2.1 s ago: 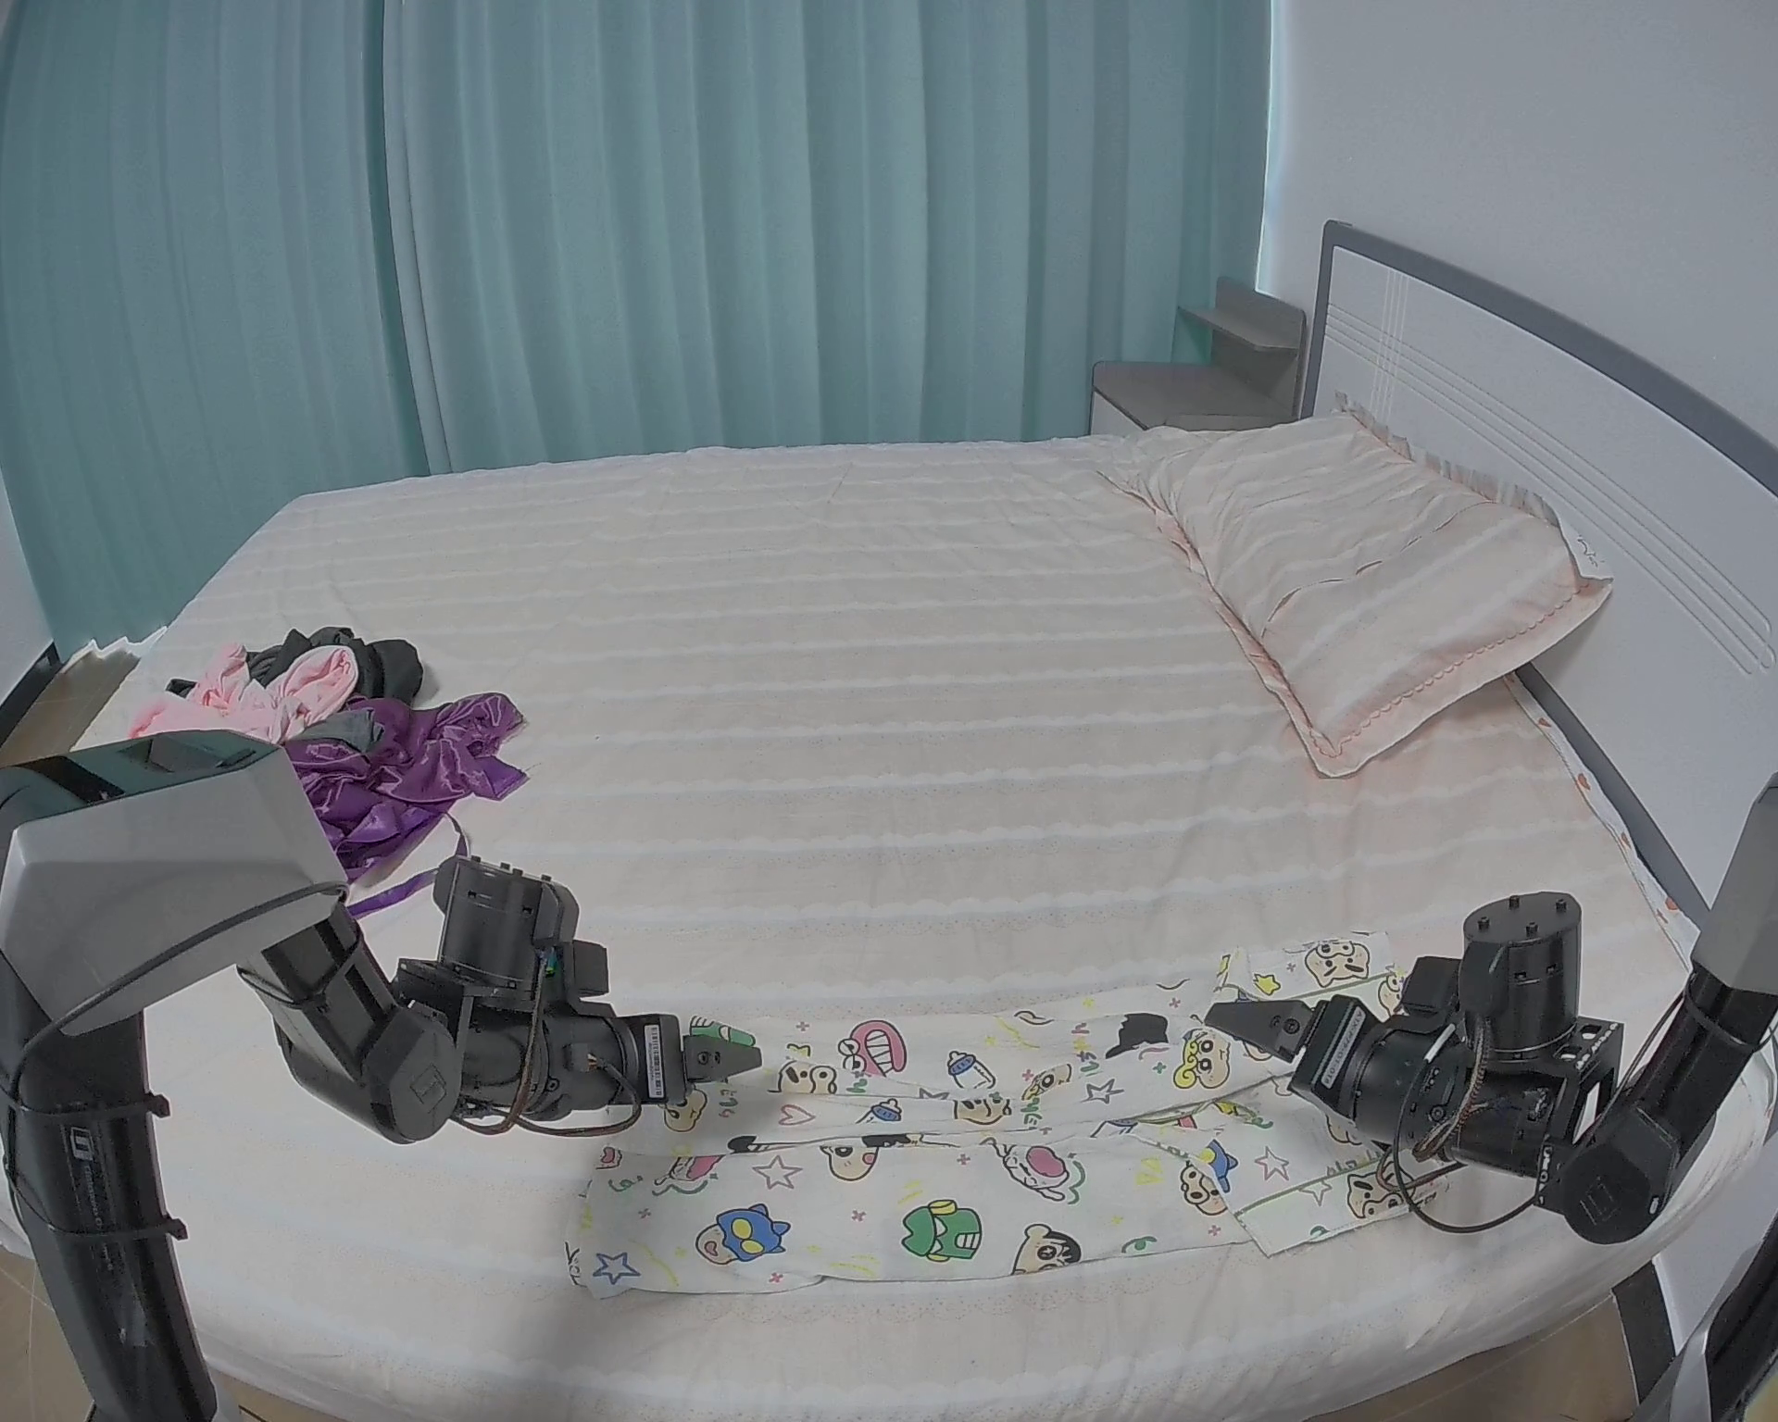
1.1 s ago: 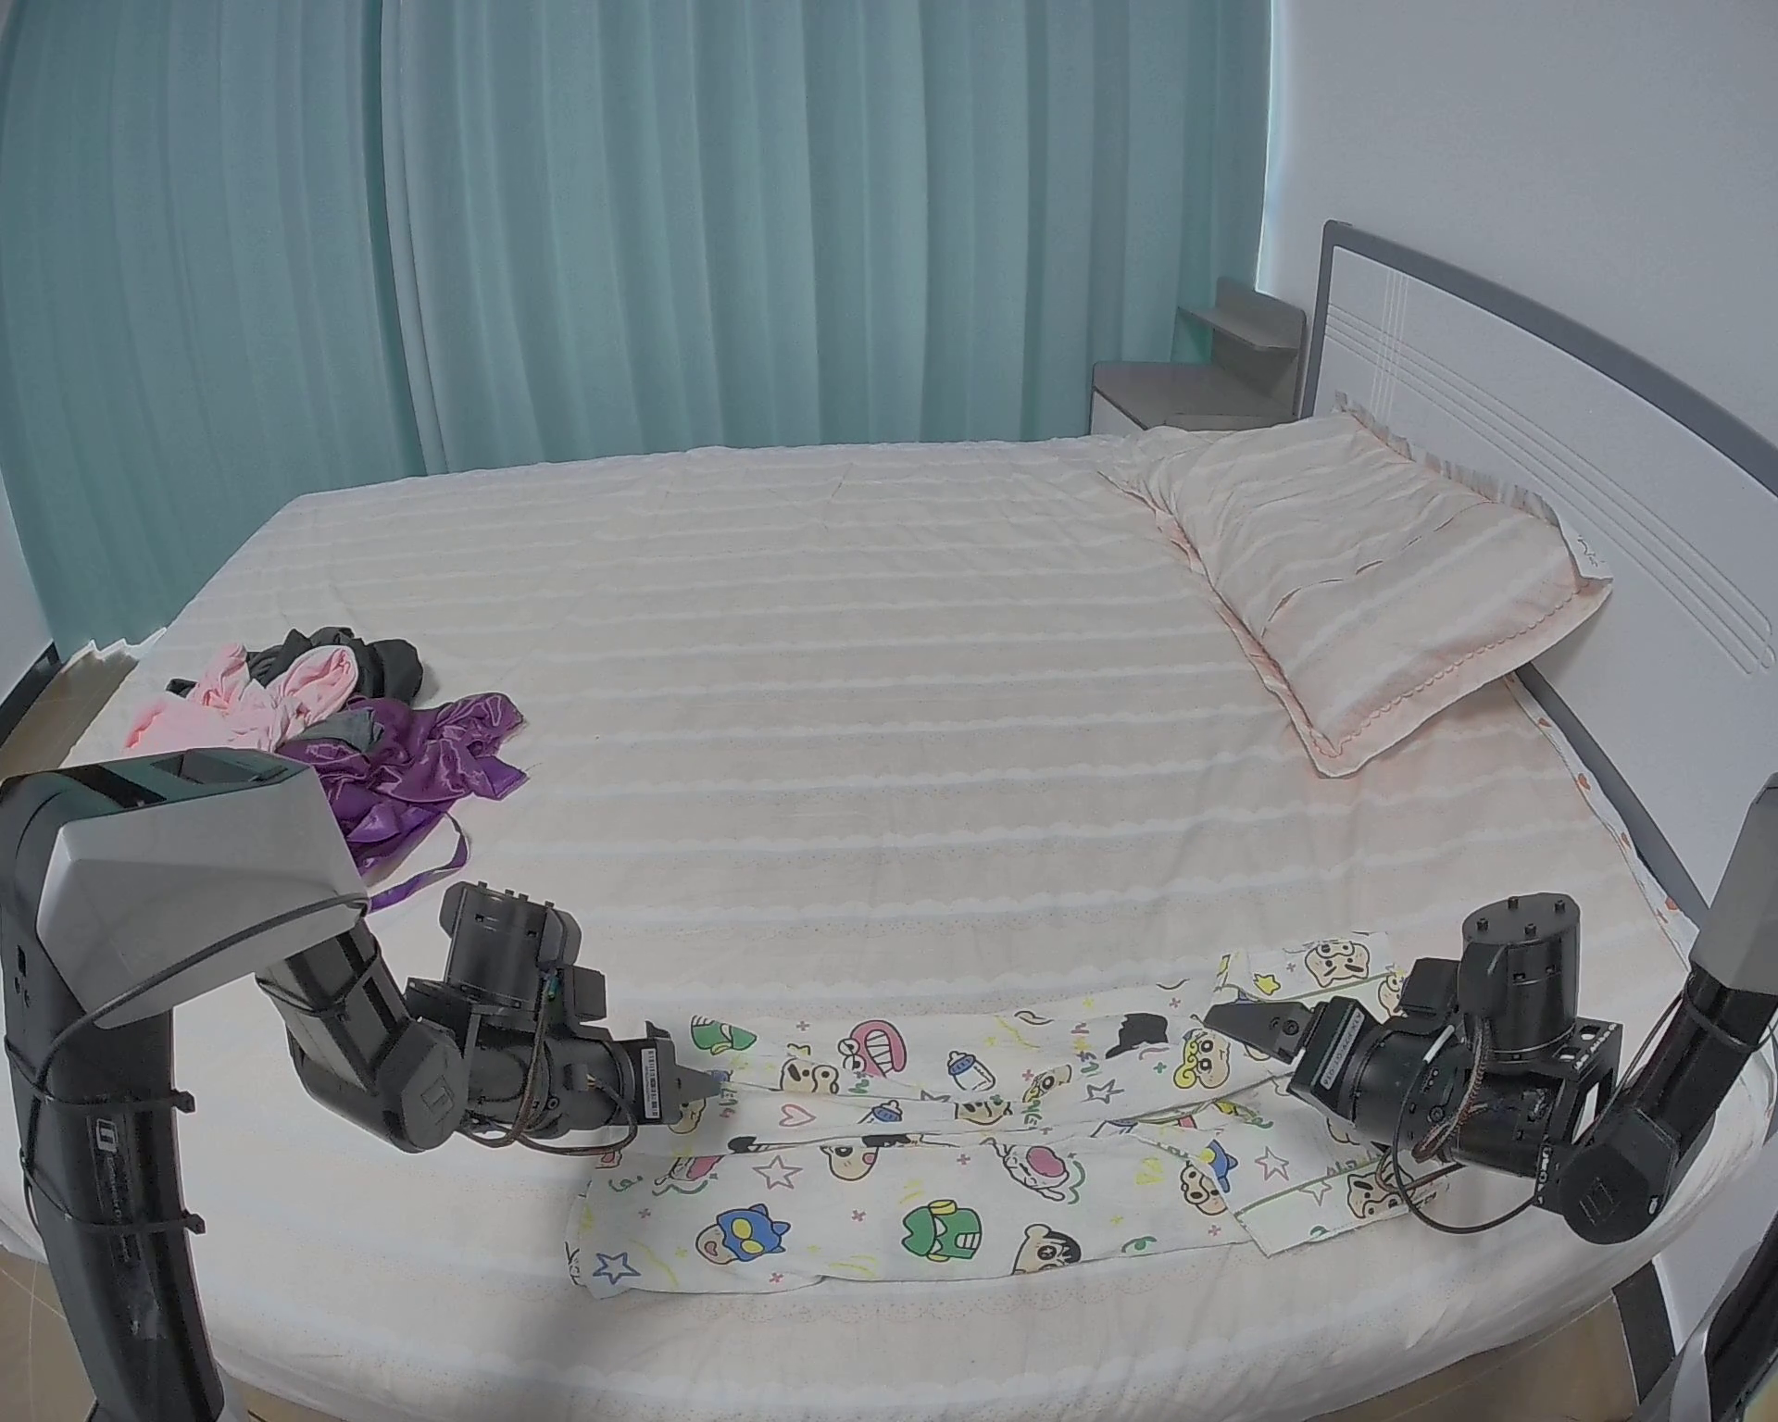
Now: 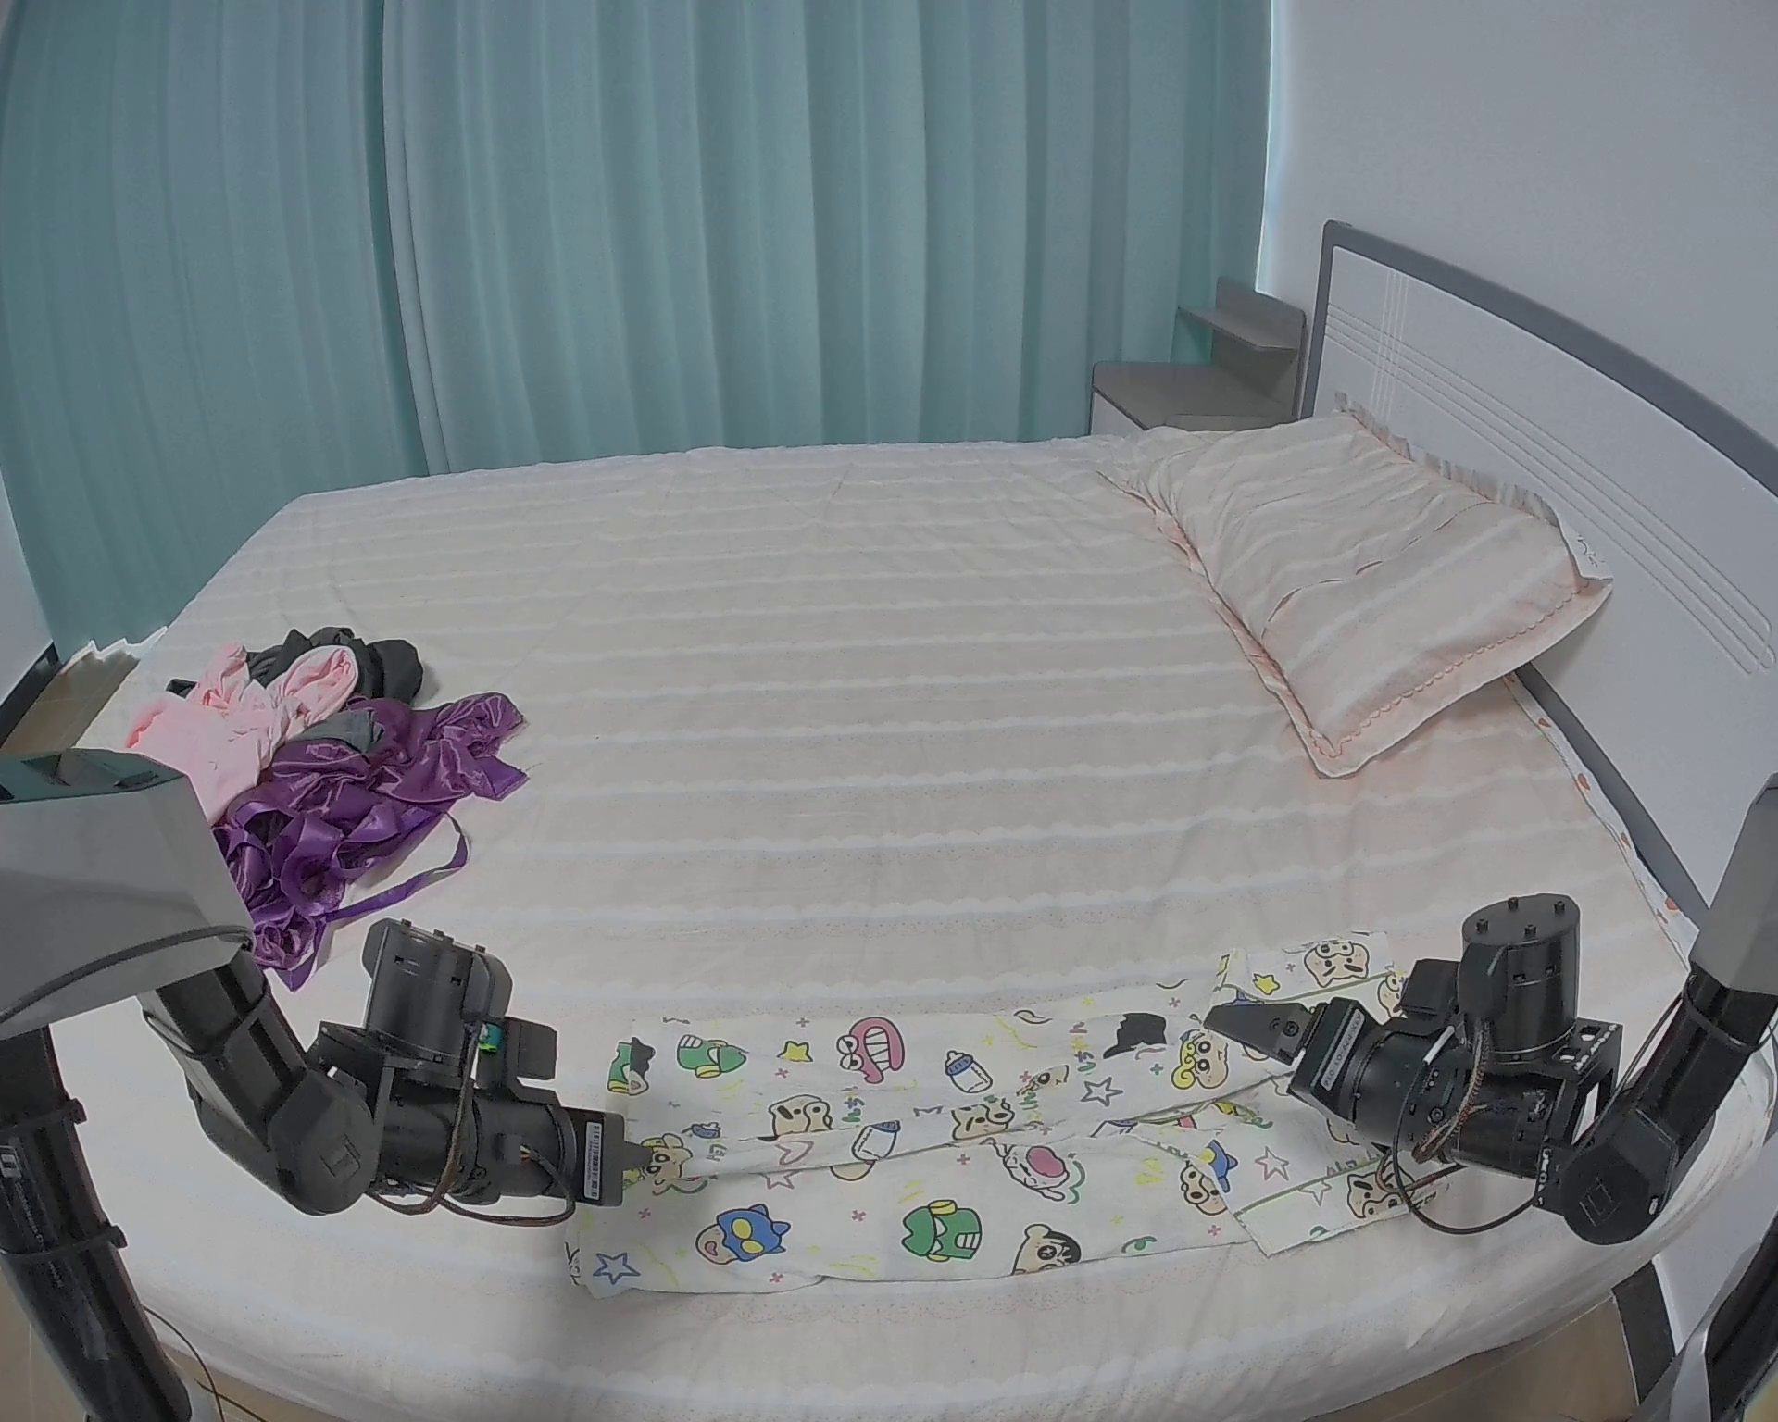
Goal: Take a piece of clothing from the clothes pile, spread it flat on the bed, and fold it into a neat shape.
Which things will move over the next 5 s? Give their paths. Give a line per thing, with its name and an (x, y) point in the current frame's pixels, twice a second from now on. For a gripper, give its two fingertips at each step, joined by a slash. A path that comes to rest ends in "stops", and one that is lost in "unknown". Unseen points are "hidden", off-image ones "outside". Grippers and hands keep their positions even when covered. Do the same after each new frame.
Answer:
robot's left gripper: (642, 1152)/(647, 1153) (588, 1176)/(688, 1189) (571, 1110)/(667, 1059) (618, 1110)/(723, 1067) (629, 1129)/(736, 1090) (648, 1097)/(653, 1096) (636, 1111)/(664, 1100) (626, 1150)/(737, 1114) (608, 1132)/(720, 1094) (617, 1118)/(728, 1079) (644, 1151)/(758, 1119)

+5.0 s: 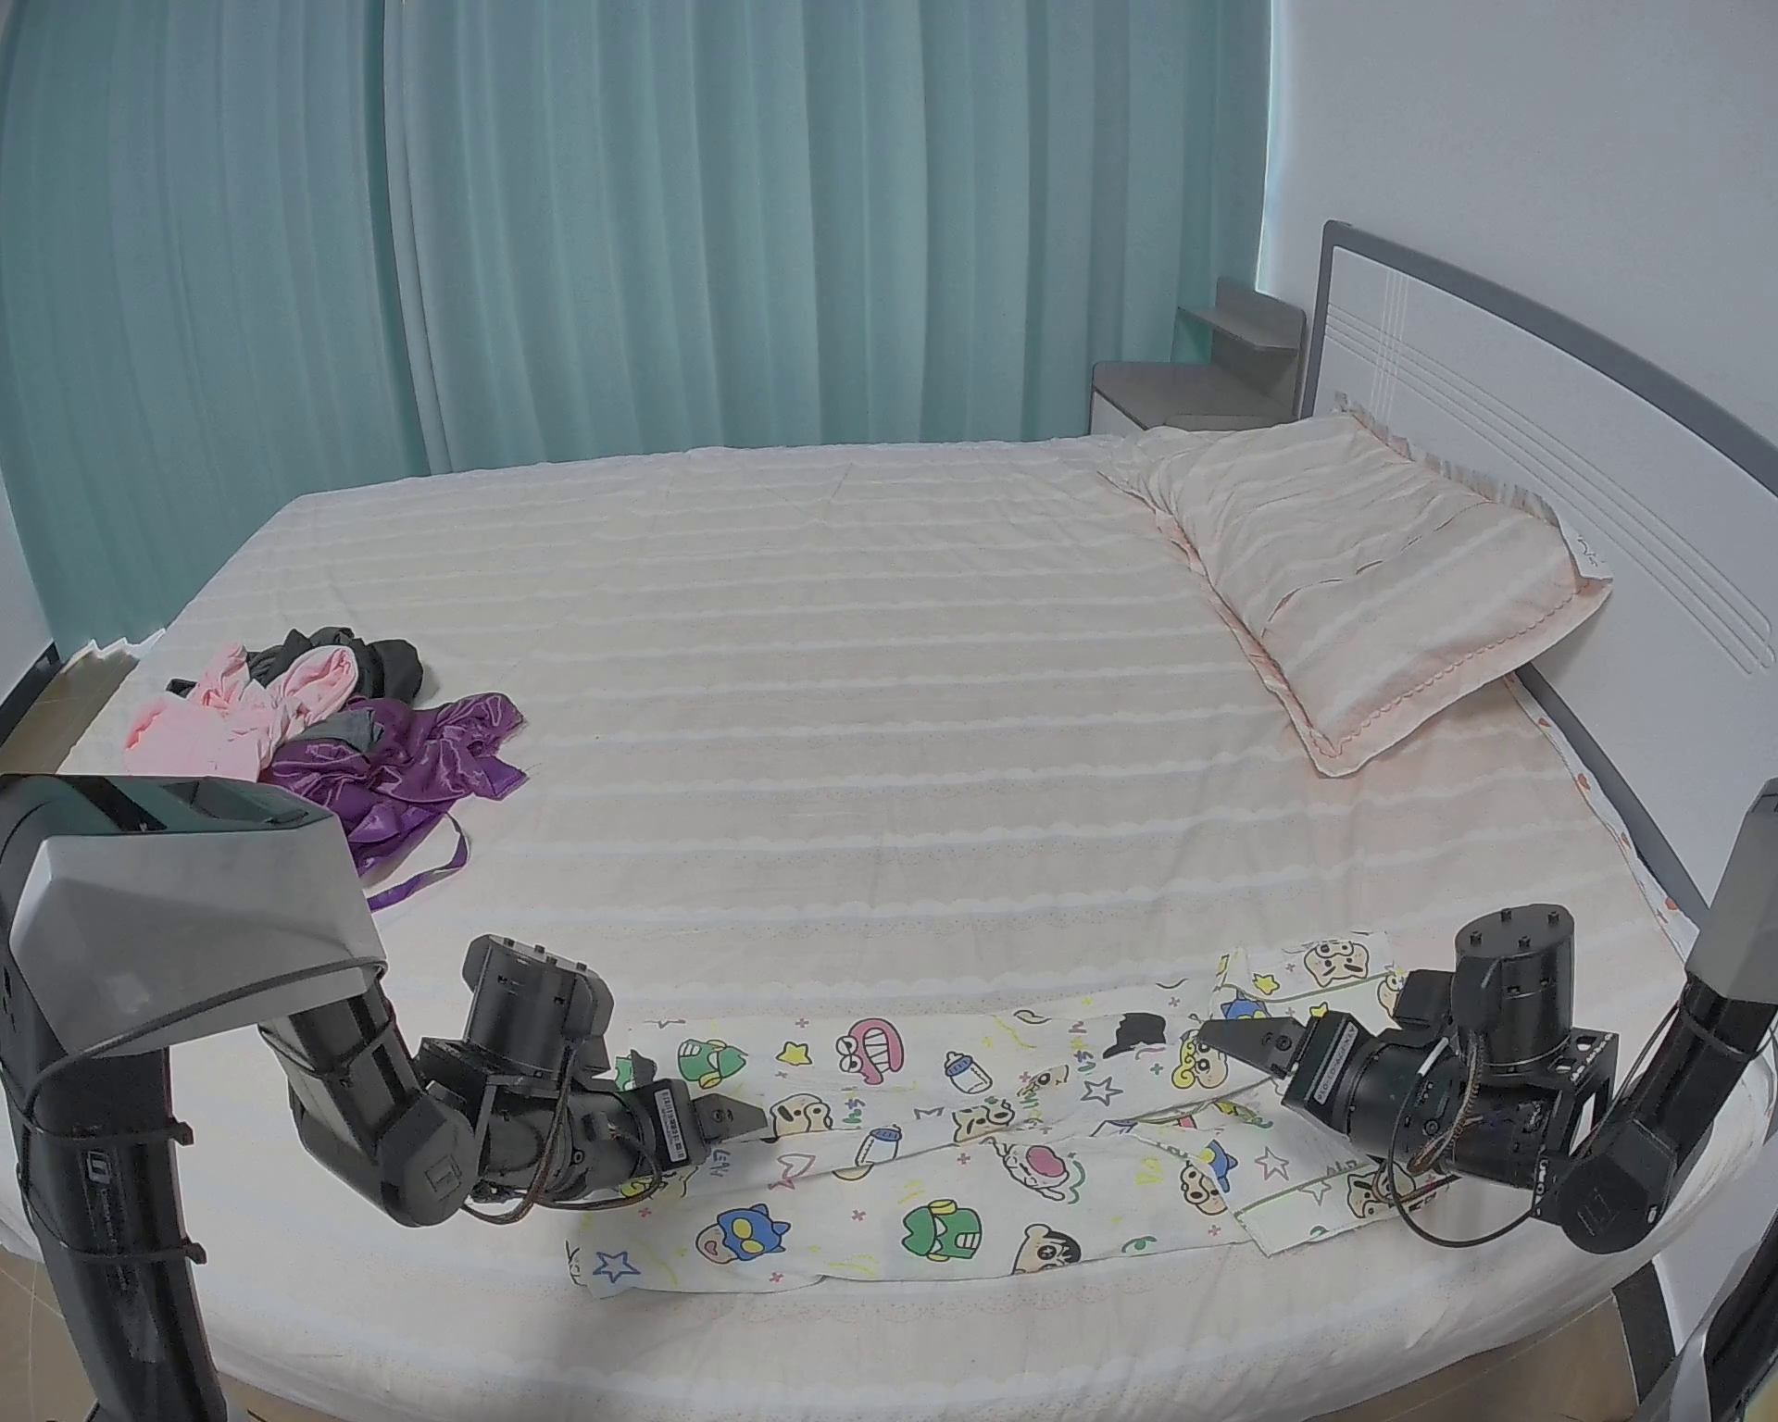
white cartoon-print garment: (1020, 1128) (1020, 1128) (1018, 1126) (1011, 1118) (1006, 1110) (1006, 1108) (1006, 1108) (1002, 1097) (1000, 1085) stops
robot's left gripper: (644, 1151)/(758, 1119) (682, 1136)/(693, 1133) (672, 1042)/(677, 1040) (685, 937)/(690, 935) (687, 906)/(692, 904) (684, 900)/(689, 898) (686, 903)/(691, 901) (677, 875)/(682, 873) (658, 836)/(663, 834) (646, 860)/(652, 858) (615, 857)/(620, 855)
robot's right gripper: (1206, 1032)/(1288, 1095) (1208, 1030)/(1289, 1093) (1208, 1030)/(1289, 1093) (1208, 1030)/(1289, 1093) (1223, 1045)/(1307, 1110) (1232, 1029)/(1315, 1097) (1261, 985)/(1333, 1063) (1308, 1001)/(1311, 1005) (1313, 948)/(1315, 952) (1322, 904)/(1324, 908) (1326, 898)/(1328, 902)

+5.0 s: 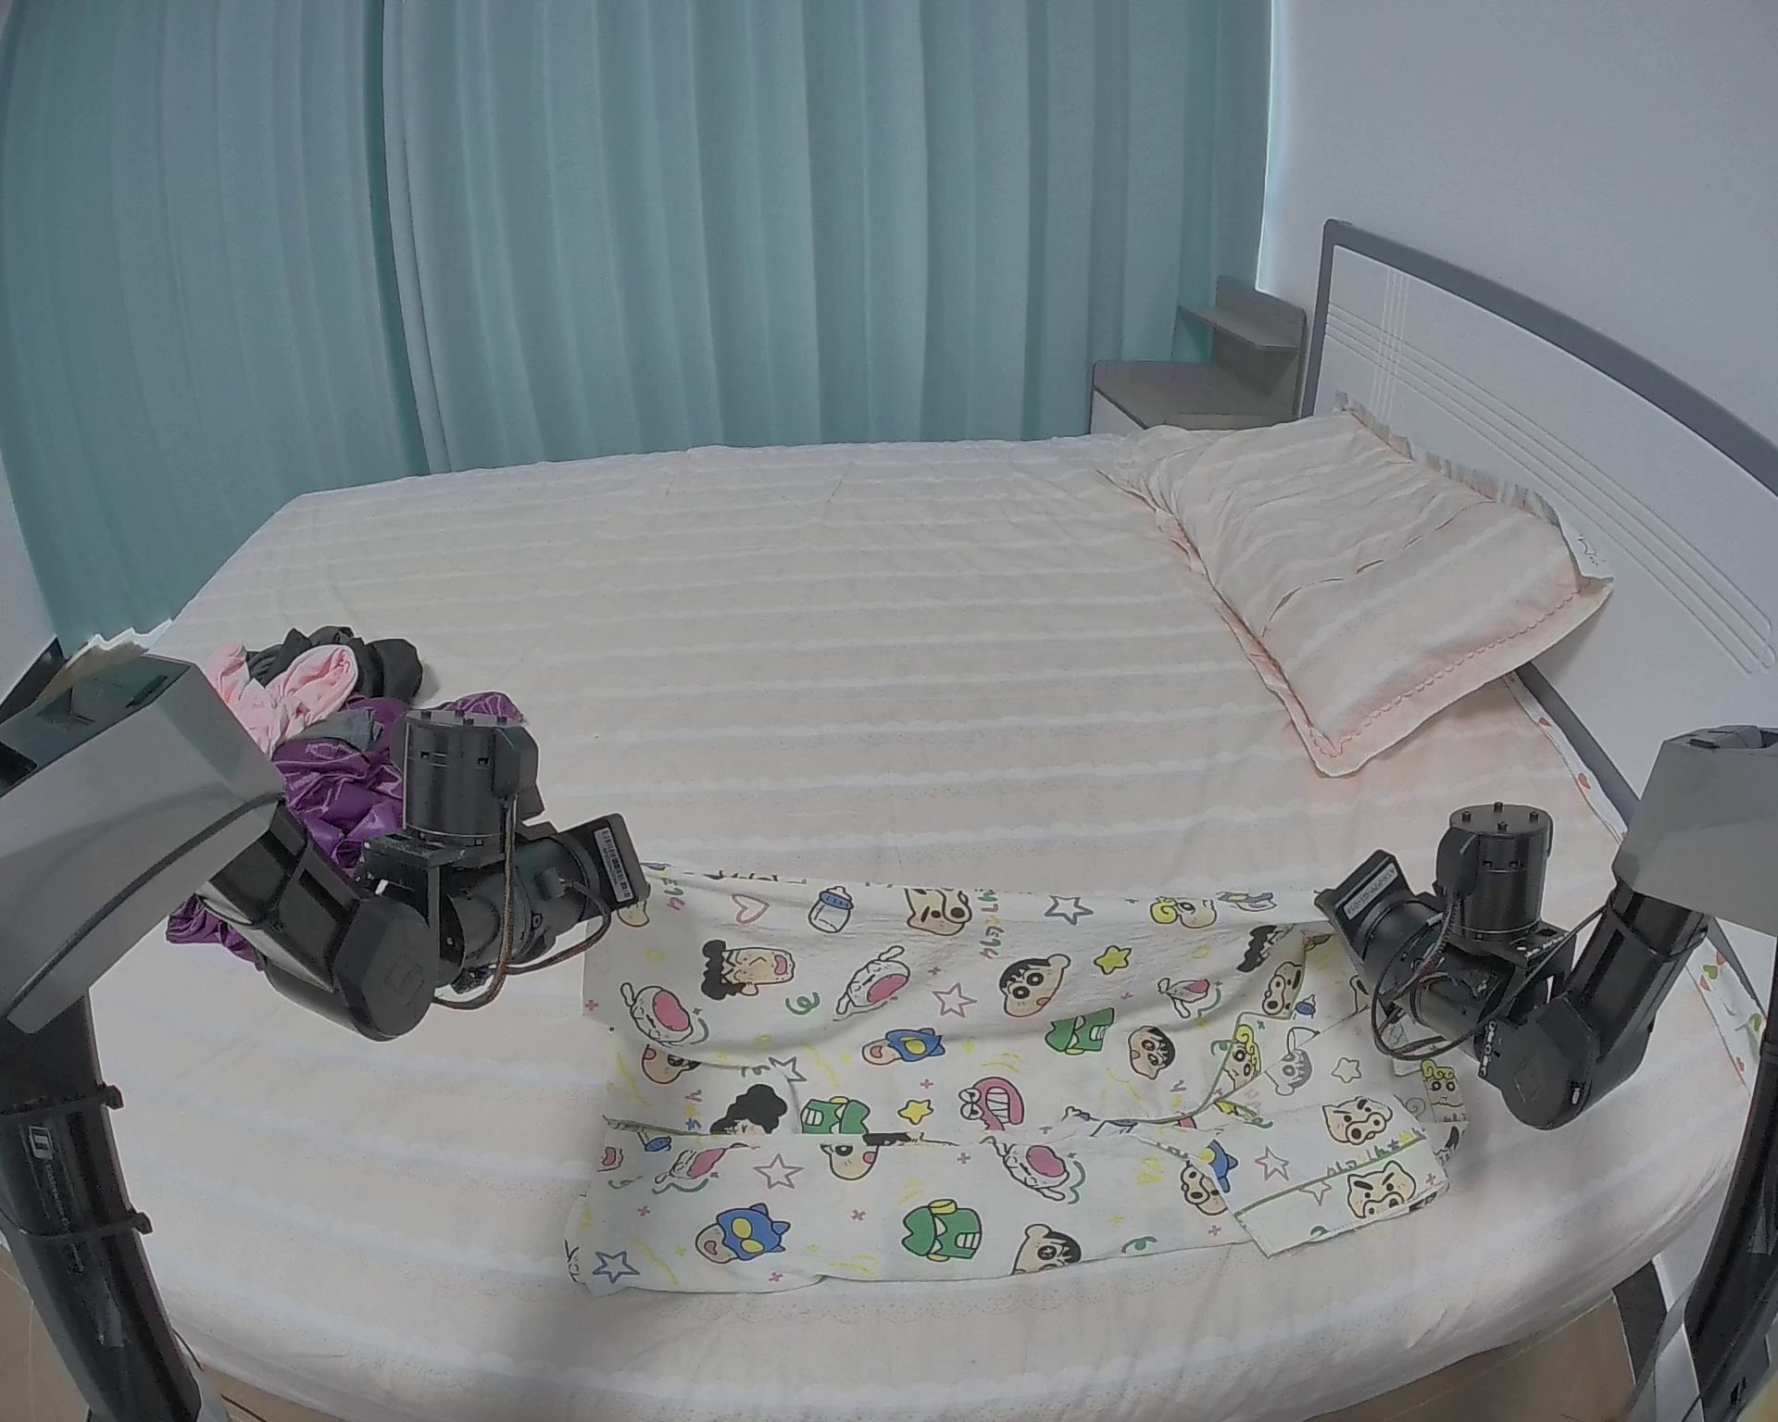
white cartoon-print garment: (1000, 1075) (1006, 1101) (1011, 1116) (1014, 1122) (1014, 1122) (1014, 1122) (1014, 1122) (1014, 1122) (1014, 1122) (986, 1114) (900, 1119)
robot's left gripper: (615, 857)/(620, 855) (609, 918)/(614, 916) (611, 973)/(616, 972) (628, 1081)/(633, 1081) (578, 1117)/(680, 1108) (484, 1101)/(585, 1065) (555, 1156)/(667, 1138) (603, 1160)/(717, 1150) (673, 1151)/(680, 1150) (617, 1099)/(623, 1098) (483, 1054)/(489, 1051)
robot's right gripper: (1326, 898)/(1328, 902) (1326, 957)/(1329, 961) (1323, 1003)/(1326, 1006) (1329, 1039)/(1333, 1042) (1293, 1016)/(1376, 1076) (1301, 998)/(1392, 1061) (1269, 1016)/(1365, 1073) stops

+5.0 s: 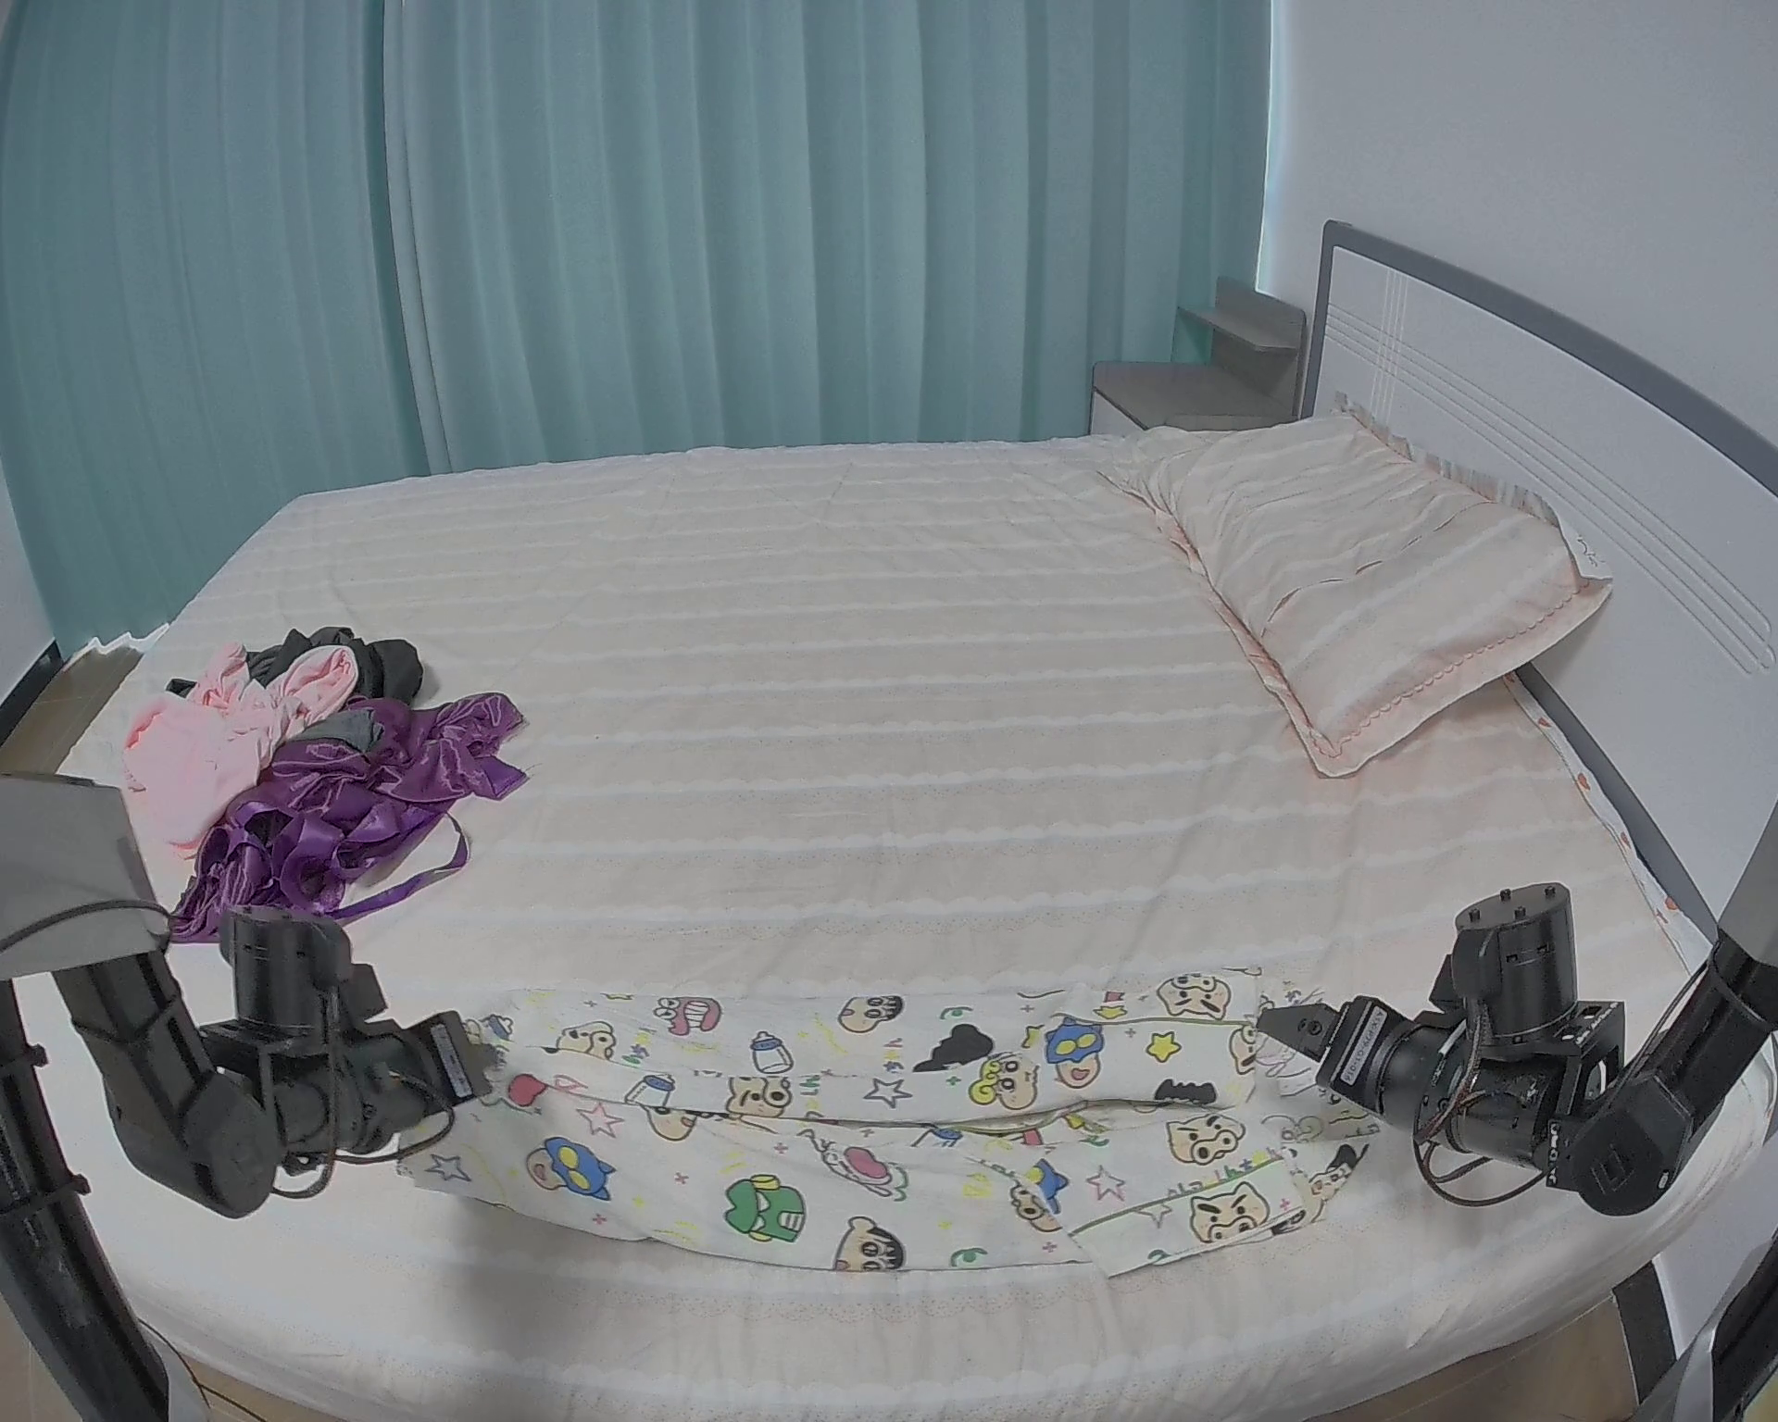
white cartoon-print garment: (900, 1119) (680, 1111) (574, 1097) (657, 1111) (741, 1123) (748, 1128) (756, 1133) (762, 1124) (765, 1072) (774, 1061) (861, 1068)
robot's left gripper: (483, 1054)/(489, 1051) (253, 979)/(257, 975) (183, 899)/(186, 894) (432, 915)/(439, 912) (784, 963)/(792, 960) (860, 995)/(901, 980) (766, 985)/(908, 909) (552, 1105)/(668, 1001) (508, 1185)/(587, 1063) stops
robot's right gripper: (1266, 1021)/(1363, 1079) (1266, 1022)/(1363, 1079) (1264, 1026)/(1361, 1082) (1262, 1027)/(1360, 1084) (1260, 1026)/(1356, 1082) (1253, 1018)/(1347, 1074) (1252, 1019)/(1345, 1076) (1234, 1022)/(1327, 1080) stops

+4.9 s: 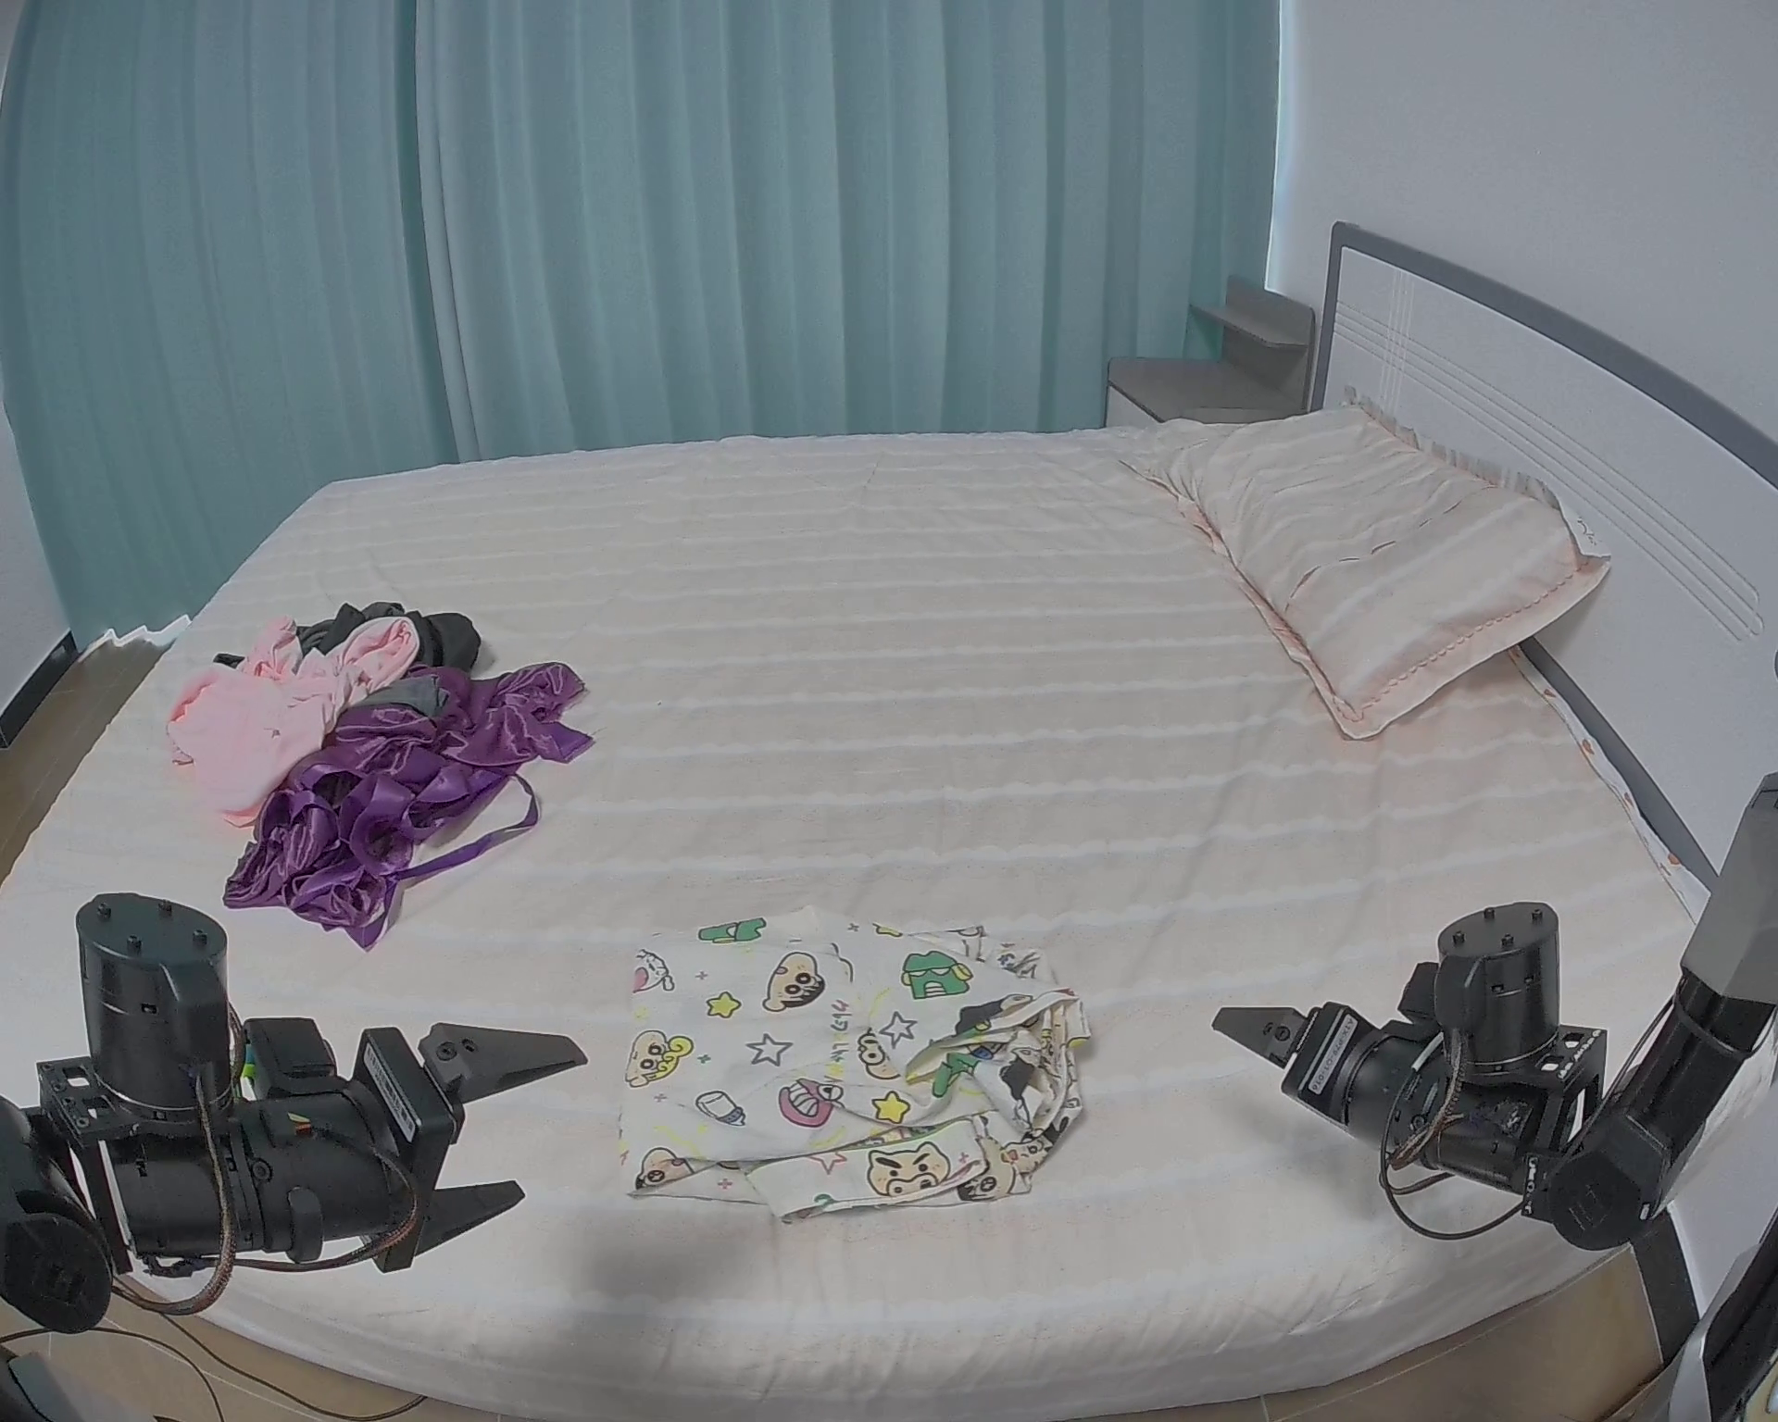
white cartoon-print garment: (847, 1064) (915, 1083) (982, 1102) (1022, 1114) stops
robot's right gripper: (1223, 1019)/(1314, 1080) (1196, 917)/(1283, 992) (1064, 945)/(1165, 1025) (1045, 1034)/(1158, 1098) (1048, 1069)/(1160, 1132) (1055, 1020)/(1156, 1087) (1153, 1002)/(1158, 1005) (1172, 945)/(1178, 951) (1194, 878)/(1265, 975) (1209, 1003)/(1303, 1069) (1192, 1068)/(1287, 1119)

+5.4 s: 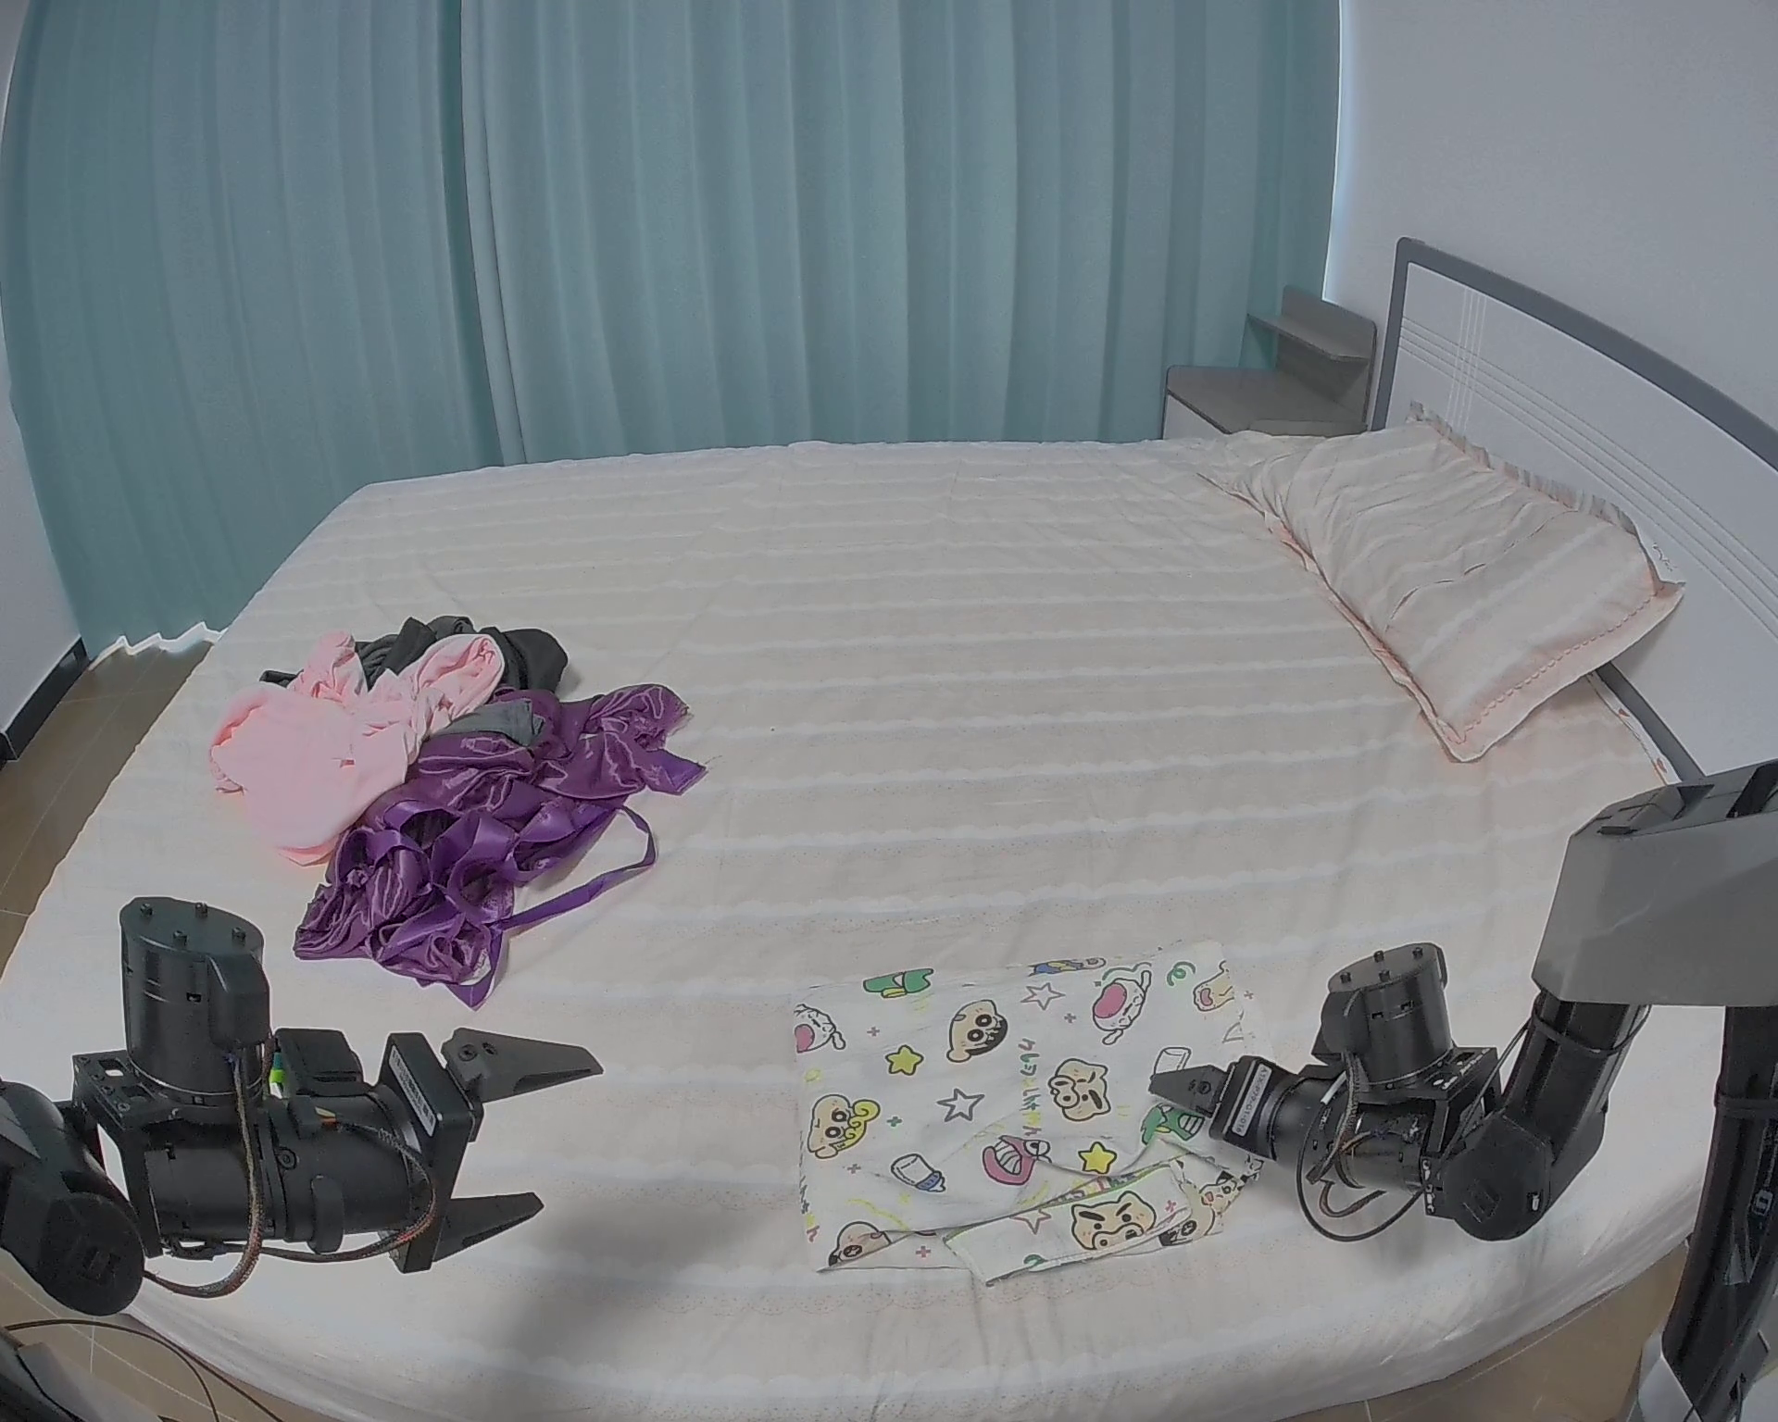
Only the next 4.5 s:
robot's right gripper: (1160, 1082)/(1257, 1127) (1227, 1117)/(1233, 1120) (1237, 1143)/(1259, 1151) (1184, 1102)/(1280, 1143) (1183, 1097)/(1284, 1122) (1175, 1163)/(1285, 1162) (1242, 1152)/(1247, 1152) (1279, 1158)/(1284, 1158) (1291, 1192)/(1296, 1192) (1237, 1182)/(1350, 1176)

